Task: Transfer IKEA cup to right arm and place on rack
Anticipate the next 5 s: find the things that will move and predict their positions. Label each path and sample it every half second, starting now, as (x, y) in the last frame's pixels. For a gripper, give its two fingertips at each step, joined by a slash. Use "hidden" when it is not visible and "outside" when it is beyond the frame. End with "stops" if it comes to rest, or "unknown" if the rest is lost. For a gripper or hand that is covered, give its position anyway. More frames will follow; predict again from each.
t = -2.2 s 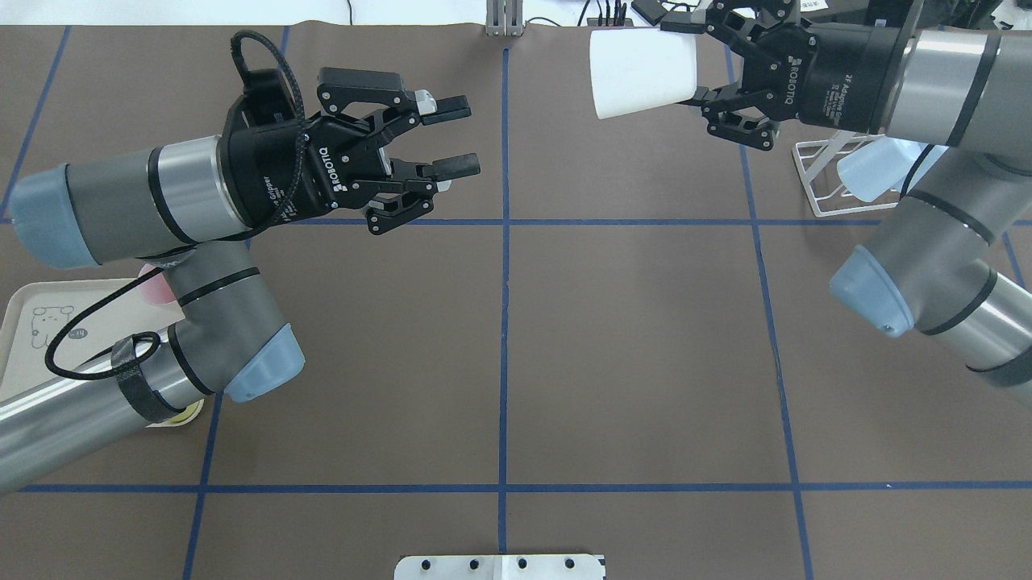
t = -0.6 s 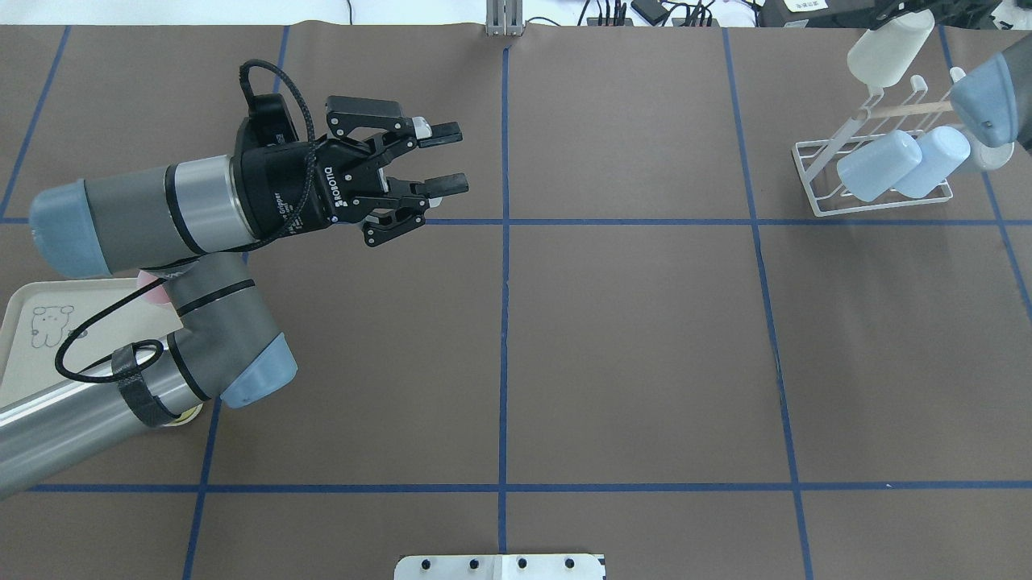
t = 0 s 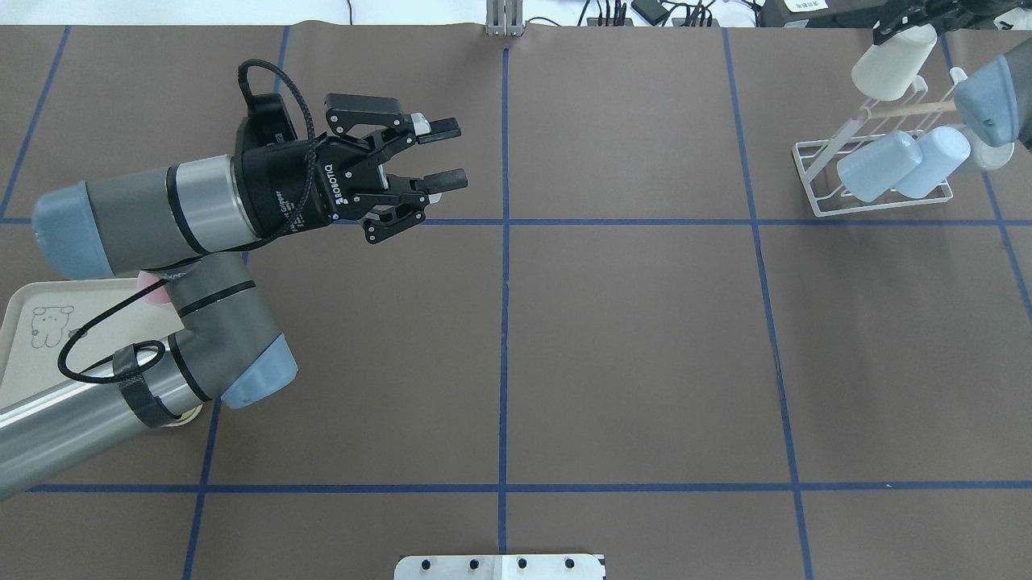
white cup: (893, 63) (891, 75) (884, 90) (868, 103) stops
robot's left gripper: (467, 174)/(460, 127) (467, 173)/(460, 127) (467, 173)/(460, 127) (466, 173)/(460, 127) (427, 173)/(420, 130) (242, 199)/(241, 174) (116, 236)/(134, 226) (87, 306)/(124, 301) (93, 368)/(131, 365) (108, 387)/(145, 385) (117, 397)/(152, 396)
robot's right gripper: (875, 40)/(918, 38) (878, 54)/(920, 52) (868, 69)/(909, 68) (859, 80)/(900, 78) (849, 77)/(907, 74) (839, 58)/(897, 57) (845, 61)/(904, 63) (846, 61)/(905, 64) stops

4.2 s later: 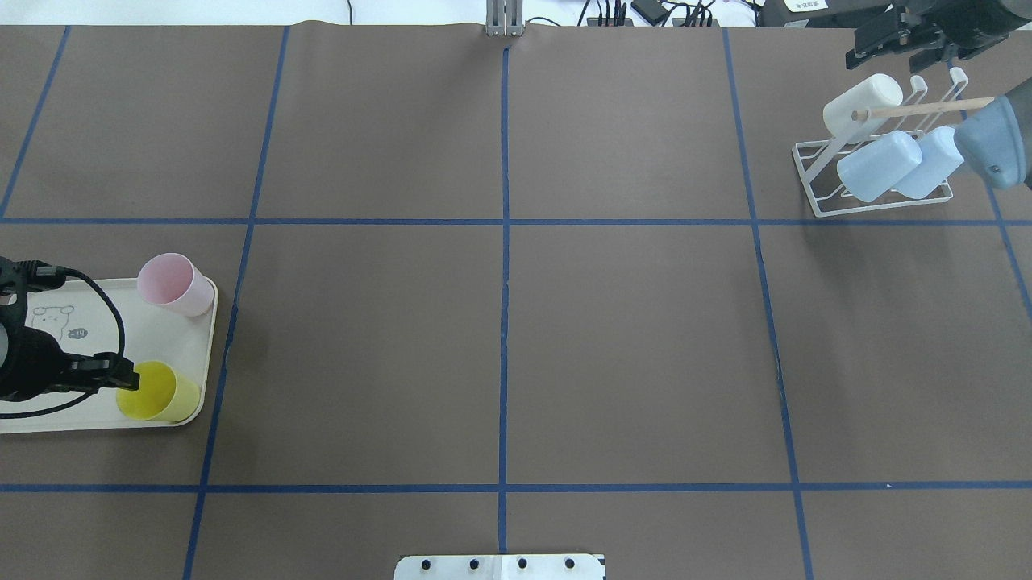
yellow cup: (158, 392) (159, 392) (161, 392) (158, 400) (154, 359) (203, 267) (360, 208) (439, 164) (452, 132) (465, 102) (479, 107)
robot's left gripper: (100, 382)/(137, 380) (109, 389)/(146, 386) (126, 401)/(156, 400) (141, 401)/(143, 400) (94, 352)/(96, 352) (179, 270)/(181, 270) (363, 224)/(365, 223) (450, 168)/(451, 166) (467, 124)/(467, 121) (479, 141)/(478, 138) (495, 136)/(494, 132)
robot's right gripper: (847, 64)/(906, 66) (849, 65)/(908, 68) (852, 70)/(911, 73) (855, 78)/(912, 81) (855, 78)/(913, 80) (827, 72)/(885, 85) (749, 76)/(801, 111) (702, 50)/(733, 118) (651, 44)/(674, 130) (570, 13)/(592, 127) (538, 16)/(550, 138)

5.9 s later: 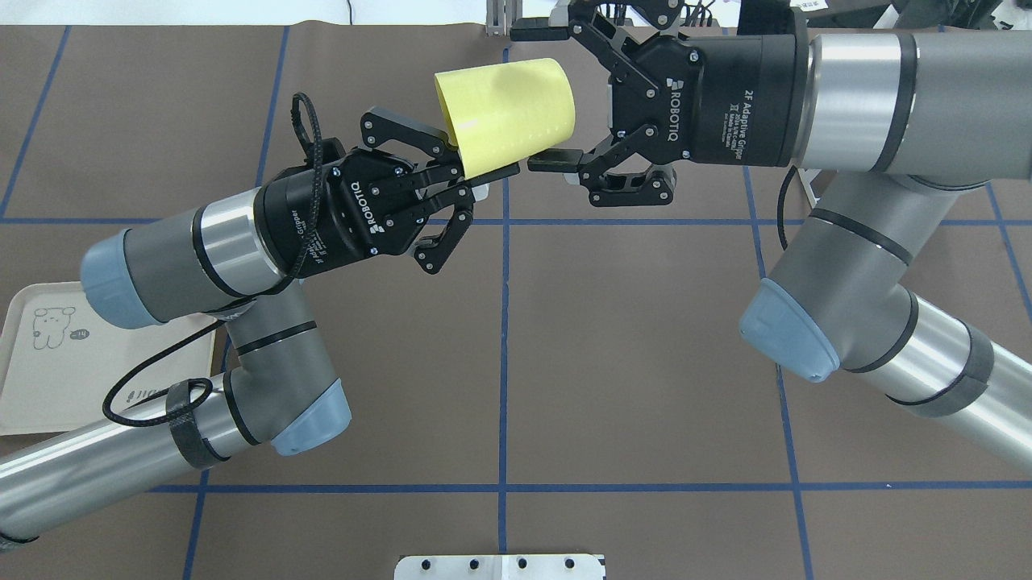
yellow cup: (505, 116) (506, 115) (506, 116) (513, 113) (545, 104) (633, 69) (735, 29) (820, 6) (905, 6) (930, 24) (940, 37)
robot's left gripper: (519, 160)/(518, 156) (521, 160)/(520, 156) (521, 159)/(520, 155) (526, 176)/(513, 135) (515, 210)/(478, 101) (504, 208)/(467, 102) (501, 209)/(467, 108) (508, 208)/(481, 113) (509, 210)/(485, 118) (513, 213)/(491, 122) (515, 213)/(494, 124)
robot's right gripper: (518, 37)/(533, 154) (519, 45)/(535, 159) (517, 56)/(531, 154) (515, 64)/(526, 145) (540, 53)/(549, 135) (644, 24)/(646, 104) outside/(736, 51) outside outside (914, 10)/(956, 6) (920, 27)/(962, 24)

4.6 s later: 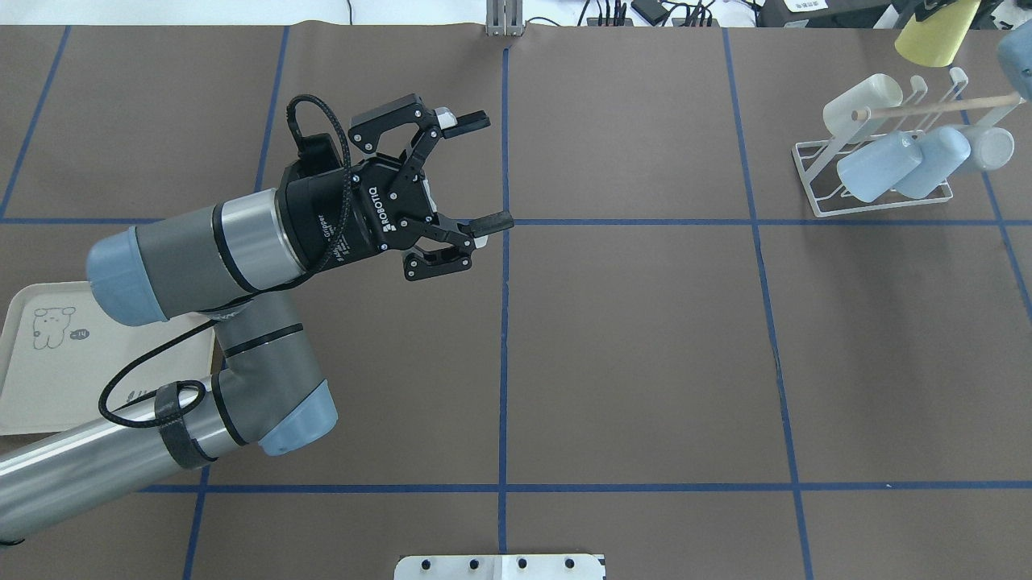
yellow cup: (937, 29) (940, 41) (937, 55) (932, 68) (930, 74) (928, 79) (925, 86) (921, 97) (912, 99) (902, 97) (900, 97)
robot's left gripper: (514, 213)/(492, 123) (515, 213)/(494, 124) (514, 214)/(493, 125) (514, 214)/(493, 125) (514, 213)/(493, 124) (514, 212)/(492, 122) (513, 211)/(491, 121) (513, 211)/(491, 121) (512, 208)/(490, 118) (480, 181)/(459, 99) (359, 186)/(362, 143)
robot's right gripper: (917, 17)/(959, 13) (919, 29)/(961, 26) (917, 38)/(959, 36) (911, 56)/(952, 53) (907, 63)/(947, 60) (904, 67)/(944, 63) (897, 81)/(937, 77) (893, 88)/(933, 84) (885, 88)/(941, 81) (882, 55)/(939, 48) (875, 32)/(934, 36)

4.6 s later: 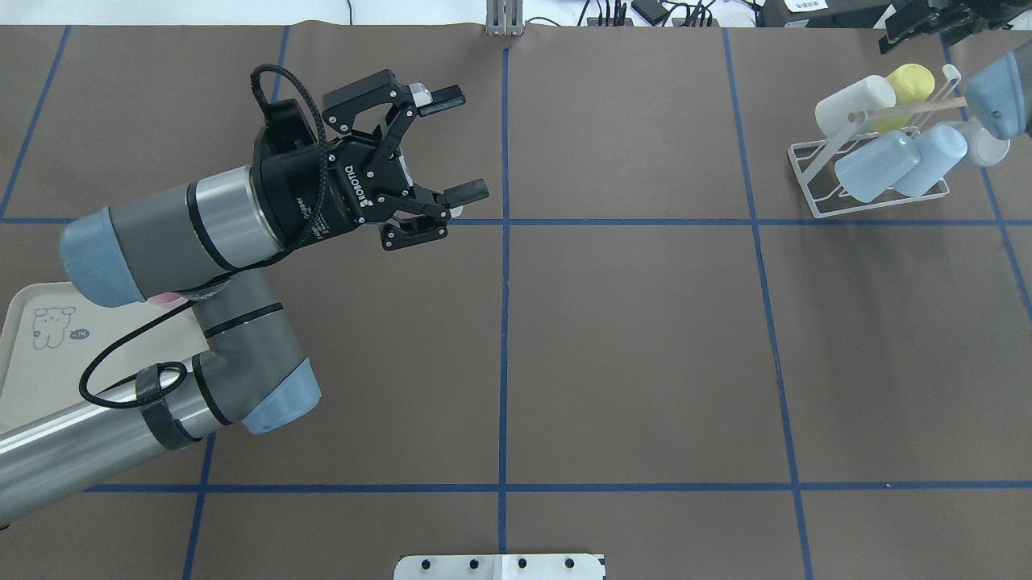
pink cup: (177, 285) (177, 285) (177, 285) (177, 285) (177, 285) (173, 282) (164, 275) (154, 268) (231, 226) (354, 181) (479, 165)
robot's left gripper: (456, 181)/(440, 107) (315, 176)/(324, 140) (144, 162)/(179, 152) (71, 185)/(130, 185) (104, 256)/(165, 258) (109, 290)/(169, 292) (135, 295)/(165, 296) (140, 287)/(142, 287) (154, 229)/(155, 228) (337, 203)/(339, 202) (460, 198)/(461, 197)
robot's right gripper: (880, 44)/(938, 39) (869, 40)/(928, 48) (852, 76)/(911, 88) (845, 99)/(905, 108) (842, 97)/(902, 106) (843, 98)/(902, 107) (842, 97)/(902, 106) (839, 93)/(899, 102) (828, 78)/(888, 88) (789, 74)/(846, 101) (740, 57)/(789, 111)

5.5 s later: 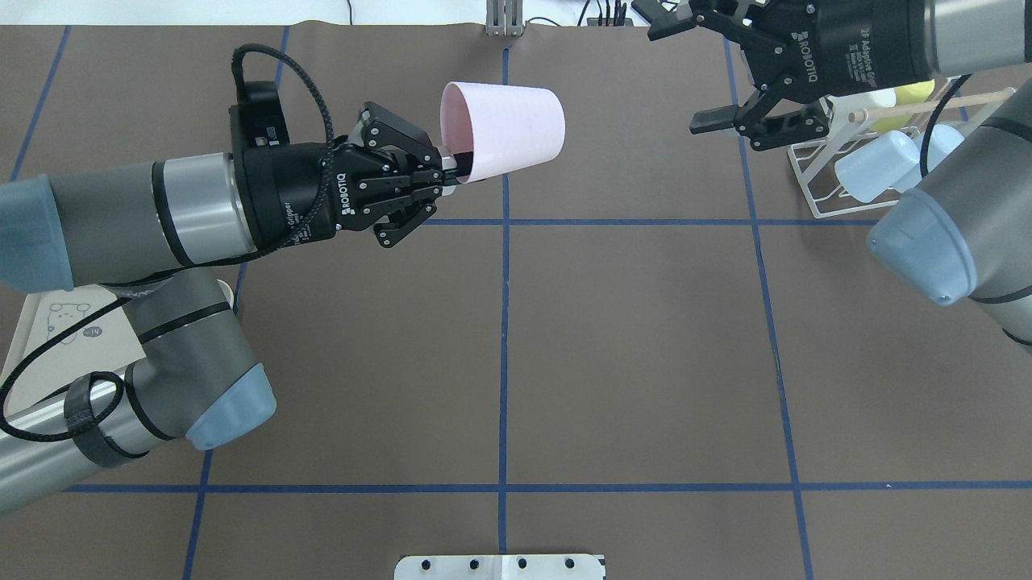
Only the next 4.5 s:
pink cup: (503, 130) (471, 93) (484, 70) (510, 55) (525, 54) (556, 54) (573, 62) (578, 67) (573, 65) (569, 63)
robot's left gripper: (483, 165)/(483, 163) (462, 131)/(461, 128) (481, 115)/(479, 112) (507, 105)/(507, 102) (524, 106)/(523, 102) (548, 104)/(547, 101) (563, 118)/(562, 115) (568, 119)/(567, 116) (568, 118)/(568, 114) (568, 127)/(562, 102)
robot's right gripper: (670, 45)/(710, 123) (611, 16)/(640, 117) outside/(611, 106) outside/(608, 97) outside/(605, 101) outside/(604, 103) outside/(602, 102) outside/(599, 103) outside/(593, 99) outside/(588, 89)

